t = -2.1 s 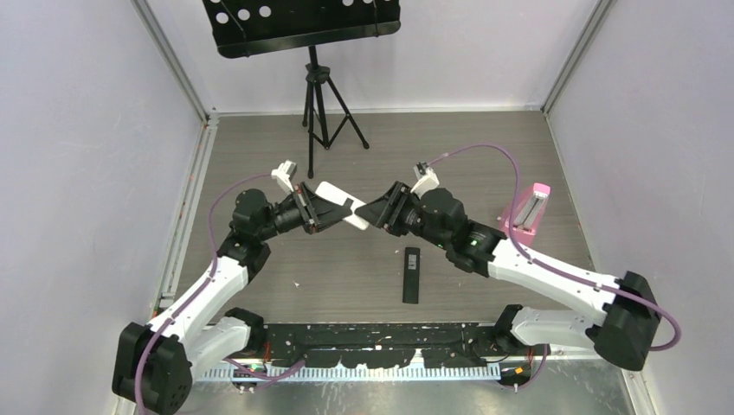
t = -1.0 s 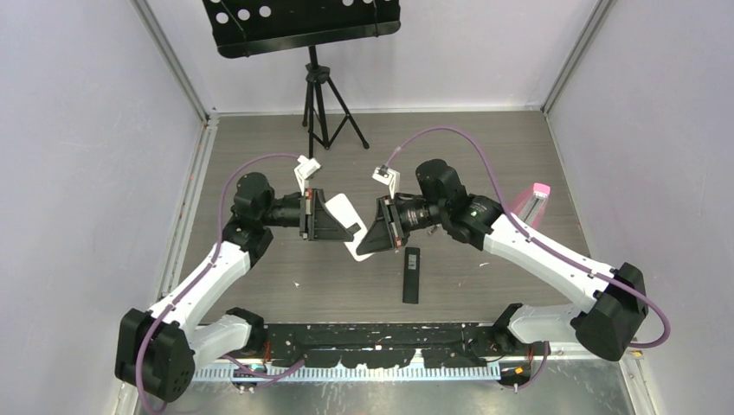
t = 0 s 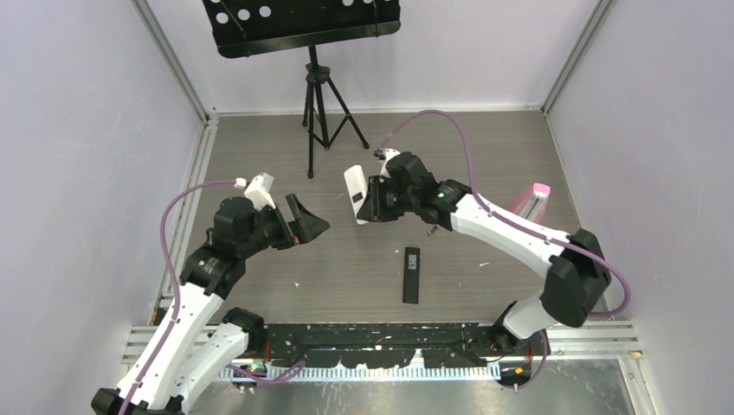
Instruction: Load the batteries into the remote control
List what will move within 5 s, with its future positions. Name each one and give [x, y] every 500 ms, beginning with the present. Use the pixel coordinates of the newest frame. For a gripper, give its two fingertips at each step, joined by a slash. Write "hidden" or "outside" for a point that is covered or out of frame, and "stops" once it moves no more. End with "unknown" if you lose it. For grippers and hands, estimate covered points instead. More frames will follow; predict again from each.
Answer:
white remote with red keypad: [358, 194] [340, 191] [336, 193] [331, 204] [328, 208] [329, 209] [330, 211] [331, 212] [333, 214] stops
robot's left gripper: [304, 230]/[328, 223] [332, 225]/[346, 219] [304, 221]/[321, 220] [327, 213]/[338, 210] [336, 210]/[336, 210] [333, 208]/[333, 207] [332, 210]/[332, 208] [335, 214]/[336, 213] [338, 216]/[339, 216] [337, 216]/[338, 215] [327, 213]/[335, 211]
robot's right gripper: [360, 216]/[365, 216] [341, 217]/[343, 216] [341, 217]/[343, 217] [335, 232]/[337, 232] [334, 234]/[336, 233] [331, 226]/[334, 227] [332, 227]/[334, 228] [340, 223]/[346, 224] [335, 236]/[339, 233] [330, 235]/[330, 234] [329, 231]/[331, 231]

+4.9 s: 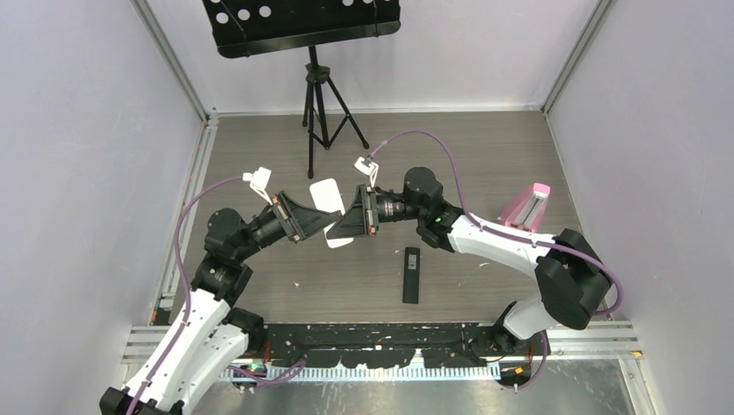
white remote with red keypad: [331, 213] [350, 209] [378, 204] stops
black remote control: [411, 275] [411, 275] [411, 275] [411, 275] [411, 275] [410, 275] [409, 275] [409, 274] [396, 268] [376, 260] [366, 250]
black battery cover: [411, 291] [411, 291] [411, 291] [411, 291] [411, 291] [410, 291] [409, 291] [409, 290] [397, 284] [382, 277] [374, 267]
robot's left gripper: [334, 215]/[336, 214] [298, 220]/[320, 209] [281, 237]/[307, 224] [281, 238]/[308, 225] [281, 240]/[308, 228] [290, 237]/[316, 228] [297, 242]/[322, 233] [301, 241]/[325, 233] [331, 256]/[348, 241] [356, 243]/[362, 235] [362, 240]/[363, 238]
robot's right gripper: [328, 233]/[329, 233] [345, 227]/[349, 227] [386, 209]/[391, 206] [393, 208]/[397, 204] [379, 219]/[393, 209] [398, 228]/[423, 226] [400, 265]/[423, 267] [405, 271]/[419, 274] [377, 253]/[390, 251] [358, 256]/[370, 251] [352, 256]/[371, 249]

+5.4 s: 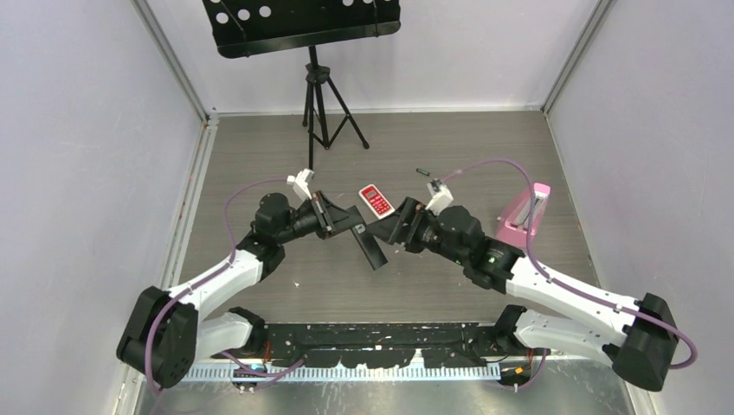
black remote control: [366, 238] [359, 220] [356, 211] [353, 210] [345, 210] [353, 220] [351, 218] [348, 215] [342, 209] stops
black battery cover: [375, 257] [373, 238] [372, 228] [369, 226] [363, 226] [369, 235] [368, 233] [365, 230] [361, 223] stops
robot's left gripper: [361, 220]/[362, 219] [349, 201]/[349, 199] [346, 194]/[346, 192] [346, 195]/[346, 190] [352, 203]/[352, 201] [356, 211]/[356, 209] [355, 209]/[355, 206] [352, 208]/[352, 205] [341, 203]/[341, 200] [338, 196]/[338, 194] [341, 197]/[341, 194]
robot's right gripper: [368, 227]/[387, 233] [366, 210]/[374, 224] [357, 203]/[358, 212] [361, 213]/[361, 216] [352, 214]/[353, 216] [361, 223]/[362, 225] [360, 220]/[360, 223] [360, 221]/[361, 225] [361, 225]/[362, 228] [346, 208]/[349, 220] [348, 209]/[348, 212]

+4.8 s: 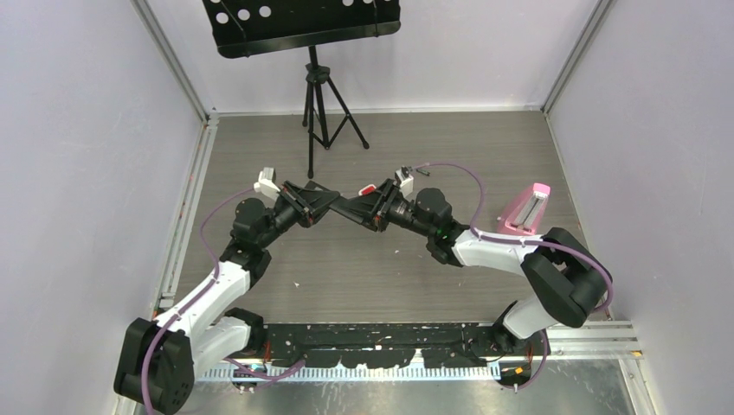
black remote control: [337, 203] [342, 209] [336, 202] [333, 200] [332, 199] [336, 208] [333, 209] [323, 206] [305, 189] [301, 192] [301, 210]
black battery cover: [357, 216] [360, 223] [355, 215] [353, 213] [351, 212] [353, 222] [352, 222] [356, 221] [371, 214] [340, 231] [283, 236]
robot's left gripper: [338, 195]/[338, 193] [346, 201]/[346, 199] [337, 196]/[337, 193] [332, 192]/[332, 189] [331, 190]/[331, 187] [338, 198]/[338, 196] [332, 200]/[332, 198] [326, 204]/[326, 202] [299, 175]/[299, 173] [299, 188]/[300, 186] [300, 208]/[302, 205]
robot's right gripper: [343, 204]/[344, 210] [354, 215]/[353, 217] [354, 207]/[355, 212] [357, 205]/[361, 219] [338, 199]/[340, 207] [346, 212]/[346, 214] [345, 212]/[345, 214] [348, 218]/[348, 220] [372, 229]/[372, 230] [374, 231]/[376, 232] [397, 239]/[411, 247]

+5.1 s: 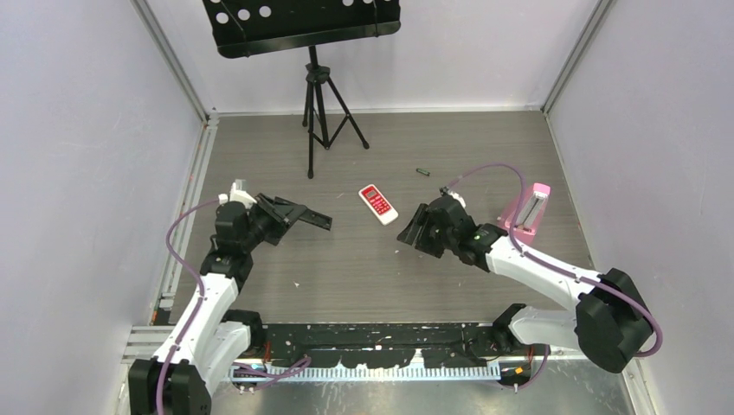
black remote control: [302, 213] [324, 223] [338, 231] [338, 233] [338, 232] [338, 232] [342, 229] [348, 221] stops
robot's left gripper: [302, 209]/[304, 207] [329, 217]/[331, 215] [340, 225]/[341, 226] [340, 227]/[341, 227] [338, 225]/[339, 226] [339, 225]/[340, 226] [345, 225]/[346, 225] [350, 214]/[350, 214] stops
robot's right gripper: [400, 237]/[416, 245] [431, 234]/[445, 239] [437, 227]/[451, 232] [437, 227]/[444, 230] [431, 220]/[440, 223] [429, 223]/[433, 225] [412, 215]/[413, 215] [374, 220]/[375, 220] [361, 229]/[362, 228] [356, 231]/[356, 230] [353, 231]/[354, 230]

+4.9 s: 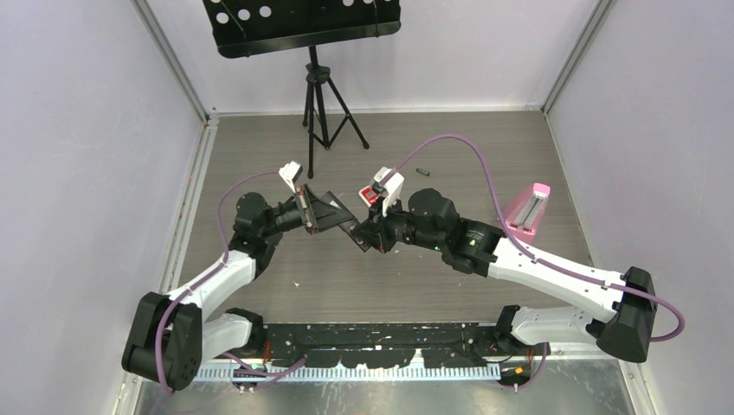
black remote control: [346, 222] [346, 224] [348, 224] [348, 222] [348, 220] [346, 213] [341, 203] stops
robot's left gripper: [352, 216]/[352, 214] [352, 218]/[352, 218] [353, 219]/[353, 218] [353, 218]/[353, 217] [352, 216]/[352, 215] [349, 207]/[349, 206] [344, 196]/[344, 195] stops
robot's right gripper: [354, 231]/[355, 230] [351, 232]/[352, 231] [354, 230]/[355, 229] [354, 238]/[357, 235] [356, 242]/[367, 231] [369, 215]/[395, 218] [345, 201]/[364, 216] [342, 201]/[354, 211] [344, 205]/[353, 212] [345, 207]/[352, 212] [348, 202]/[357, 206]

